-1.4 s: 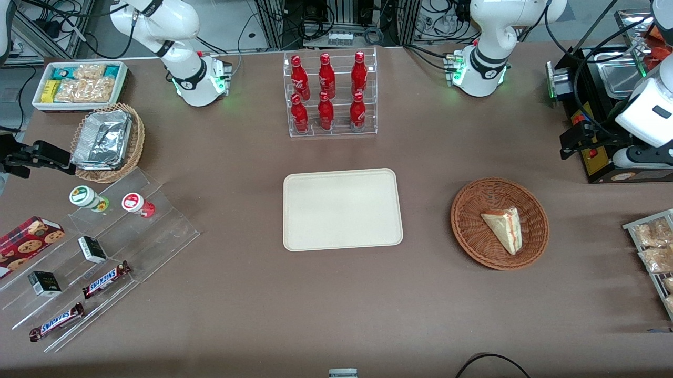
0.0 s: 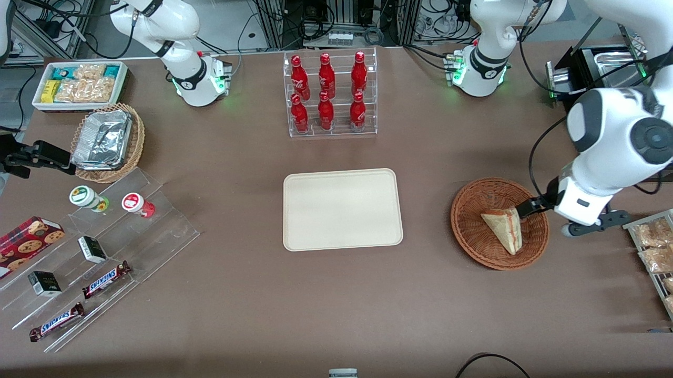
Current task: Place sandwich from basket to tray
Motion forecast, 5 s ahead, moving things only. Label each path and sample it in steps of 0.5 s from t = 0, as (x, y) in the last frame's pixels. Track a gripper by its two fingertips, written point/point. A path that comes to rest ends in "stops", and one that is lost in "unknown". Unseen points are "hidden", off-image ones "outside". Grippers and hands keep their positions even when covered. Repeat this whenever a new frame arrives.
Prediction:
wrapped triangular sandwich: (505, 228) (505, 228) (505, 228) (505, 228) (505, 228) (509, 226) (487, 225) (444, 224) (392, 216) (349, 209) (338, 206)
gripper: (522, 215)/(554, 205) (507, 218)/(534, 206) (504, 217)/(530, 206) (500, 223)/(525, 212) (499, 226)/(516, 217) (504, 222)/(511, 219) (510, 214)/(515, 212) (443, 216)/(449, 215) (380, 202)/(386, 202) (346, 196)/(351, 196) (335, 195)/(339, 195)

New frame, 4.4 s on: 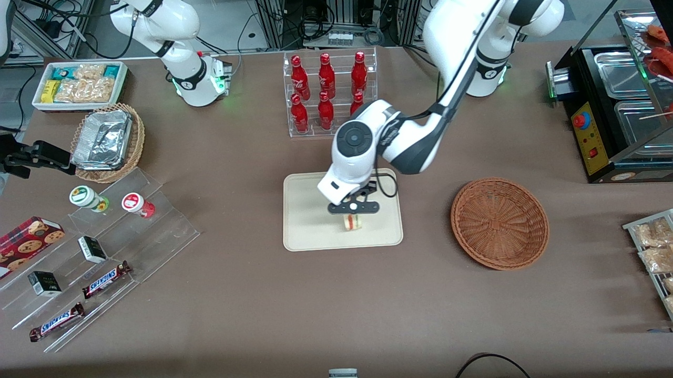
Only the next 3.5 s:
wrapped triangular sandwich: (351, 209) (338, 206) stops
gripper: (349, 197)/(353, 197) (335, 196)/(340, 196) (333, 195)/(344, 196) (333, 202)/(363, 199) (386, 200)/(420, 191) (455, 185)/(494, 177) (522, 170)/(563, 166) (546, 149)/(589, 145)

